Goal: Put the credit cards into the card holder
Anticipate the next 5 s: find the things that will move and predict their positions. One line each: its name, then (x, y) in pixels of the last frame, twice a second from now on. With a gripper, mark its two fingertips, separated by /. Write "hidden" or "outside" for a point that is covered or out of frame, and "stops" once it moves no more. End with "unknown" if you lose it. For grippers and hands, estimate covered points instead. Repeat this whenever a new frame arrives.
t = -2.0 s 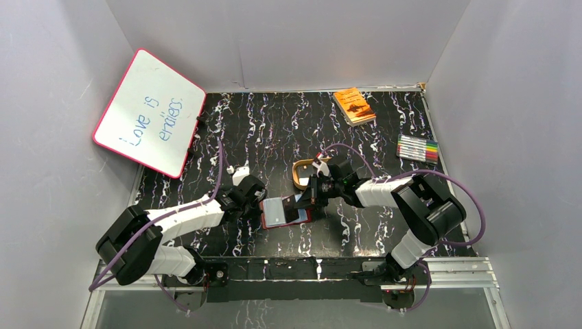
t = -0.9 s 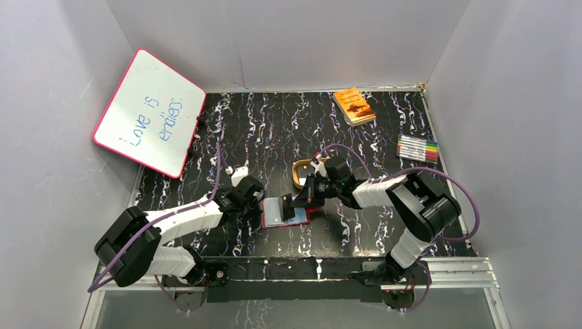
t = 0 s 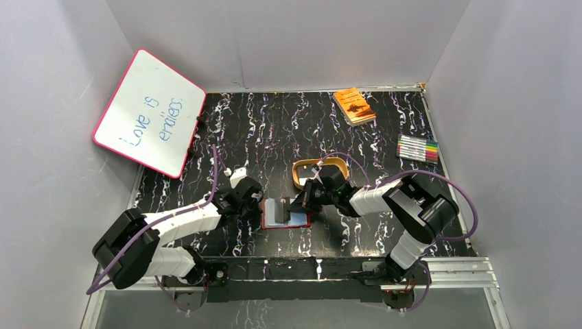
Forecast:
black credit card: (282, 211) (279, 213) (279, 214) (279, 215) (279, 215) (279, 216) (278, 216) (277, 217) (277, 218) (272, 217) (266, 217)
robot's left gripper: (260, 212)/(261, 212) (260, 212)/(261, 212) (261, 212)/(262, 212) (261, 213)/(262, 213) (261, 214)/(262, 214) (261, 215)/(262, 214) (261, 215)/(262, 215) (261, 215)/(262, 215) (251, 221)/(259, 219) (246, 224)/(257, 220) (246, 225)/(258, 221)
robot's right gripper: (289, 209)/(289, 209) (286, 212)/(286, 212) (286, 213)/(287, 214) (285, 215)/(289, 217) (293, 216)/(295, 217) (290, 220)/(291, 220) (287, 220)/(288, 220) (287, 222)/(288, 222) (297, 214)/(309, 215) (303, 224)/(317, 225) (296, 218)/(307, 218)

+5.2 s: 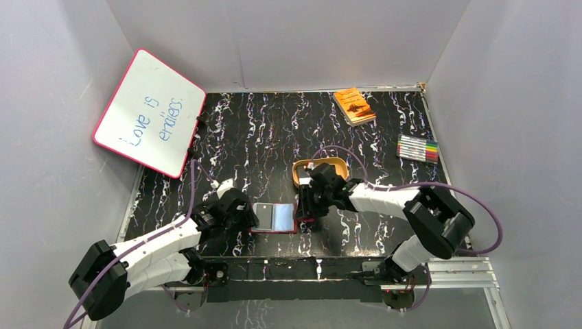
black credit card: hidden hidden (325, 173) (325, 173) (325, 173) (325, 173) (324, 171) (323, 169) (319, 176) (309, 214) (309, 223)
robot's left gripper: (246, 225)/(258, 221) (241, 221)/(254, 217) (239, 217)/(252, 213) (239, 217)/(252, 213) (239, 218)/(252, 213) (239, 218)/(252, 214) (239, 218)/(252, 214) (238, 216)/(251, 211) (250, 211)/(266, 207) (268, 209)/(285, 207) (272, 208)/(289, 207)
robot's right gripper: (296, 217)/(306, 217) (304, 189)/(316, 188) (313, 170)/(326, 171) (307, 171)/(318, 173) (312, 173)/(316, 174) (318, 173)/(320, 174) (322, 170)/(322, 170) (329, 166)/(329, 166) (317, 181)/(317, 181) (313, 208)/(313, 208) (311, 216)/(311, 216)

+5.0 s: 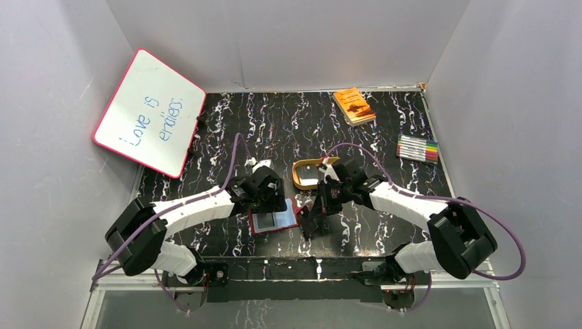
black credit card: (308, 223) (313, 222) (315, 219) (311, 224) (304, 221) (301, 217) (300, 213) (299, 211) (300, 215) (300, 219) (297, 219)
robot's right gripper: (310, 216)/(310, 216) (316, 211)/(316, 211) (318, 211)/(318, 211) (312, 218)/(312, 218) (306, 216)/(306, 216) (306, 212)/(306, 212) (303, 206)/(303, 206) (303, 208)/(303, 208) (304, 210)/(304, 210) (301, 213)/(301, 213) (299, 214)/(299, 214)

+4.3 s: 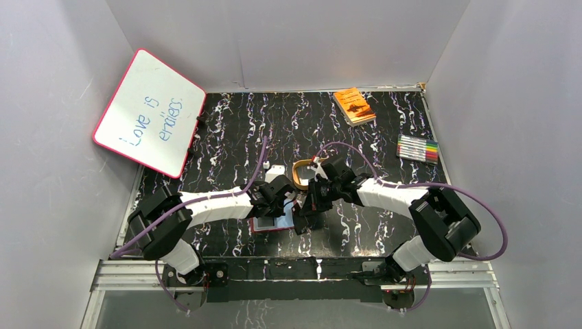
black credit card: (301, 219) (298, 219) (296, 219) (292, 218) (288, 214) (284, 211) (280, 209) (278, 212) (277, 214) stops
robot's left gripper: (279, 212)/(279, 212) (279, 212)/(279, 212) (271, 211)/(282, 213) (255, 207)/(268, 207) (234, 221)/(247, 217) (237, 218)/(253, 213) (231, 228)/(245, 220) (237, 224)/(249, 217) stops
robot's right gripper: (301, 213)/(301, 213) (299, 214)/(299, 214) (297, 215)/(297, 215) (290, 213)/(290, 213) (278, 214)/(278, 214) (276, 211)/(276, 211) (283, 205)/(283, 205) (282, 208)/(282, 208) (281, 210)/(281, 210) stops

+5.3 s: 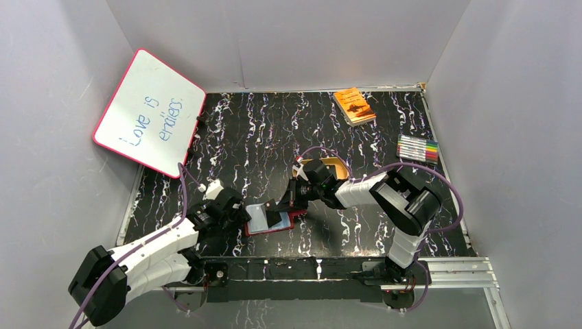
robot's left gripper: (240, 224)/(250, 218) (241, 224)/(250, 219) (238, 227)/(247, 222) (239, 228)/(239, 228) (243, 228)/(243, 228) (247, 227)/(247, 227) (248, 227)/(248, 227) (249, 226)/(249, 226) (248, 226)/(248, 226) (248, 226)/(248, 226) (253, 224)/(253, 224)

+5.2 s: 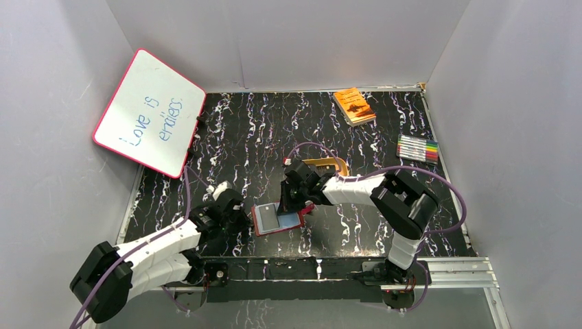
red card holder: (277, 216) (277, 216) (277, 216) (277, 216) (278, 216) (277, 215) (273, 216) (269, 218) stops
robot's left gripper: (254, 224)/(254, 224) (253, 225)/(253, 225) (243, 229)/(244, 228) (239, 229)/(245, 226) (238, 231)/(245, 227) (245, 228)/(250, 226) (253, 225)/(254, 225) (247, 228)/(247, 228) (236, 226)/(237, 225) (229, 217)/(231, 215) (224, 217)/(227, 215)
robot's right gripper: (279, 213)/(279, 213) (279, 212)/(281, 211) (306, 203)/(318, 202) (312, 203)/(323, 204) (312, 207)/(314, 208) (301, 201)/(301, 201) (273, 215)/(273, 215) (258, 211)/(258, 211) (244, 213)/(247, 213) (239, 219)/(247, 218) (249, 191)/(258, 187)

